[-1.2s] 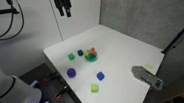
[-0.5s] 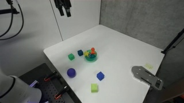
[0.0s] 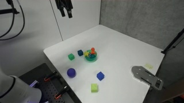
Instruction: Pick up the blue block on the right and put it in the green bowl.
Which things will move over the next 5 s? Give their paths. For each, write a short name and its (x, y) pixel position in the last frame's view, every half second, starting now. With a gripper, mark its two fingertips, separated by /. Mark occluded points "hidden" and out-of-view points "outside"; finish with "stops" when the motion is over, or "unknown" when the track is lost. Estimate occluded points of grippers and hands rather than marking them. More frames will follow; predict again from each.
blue block: (100, 76) (100, 76) (100, 76) (100, 76) (100, 76) (100, 76) (100, 76) (100, 76) (100, 76) (100, 74) (100, 68)
gripper: (70, 18)/(64, 17) (76, 23)/(70, 21) (82, 29)/(76, 26) (90, 38)/(85, 33) (95, 49)/(90, 44) (99, 61)/(94, 55) (101, 68)/(96, 63) (103, 73)/(98, 68) (103, 79)/(98, 72) (101, 79)/(97, 74) (101, 74)/(98, 71)

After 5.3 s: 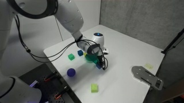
blue block: (99, 65) (96, 54) (93, 51) (92, 52) (93, 54) (92, 55) (91, 55) stops
gripper: (101, 67)/(97, 64) (97, 55)/(94, 53) (94, 52)/(91, 50) (94, 53)/(91, 51) (95, 54)/(92, 52) (93, 56)/(91, 55) (92, 55)/(89, 54) (92, 49)/(87, 47) (90, 40)/(86, 39) (93, 36)/(88, 33) (94, 32)/(87, 27)

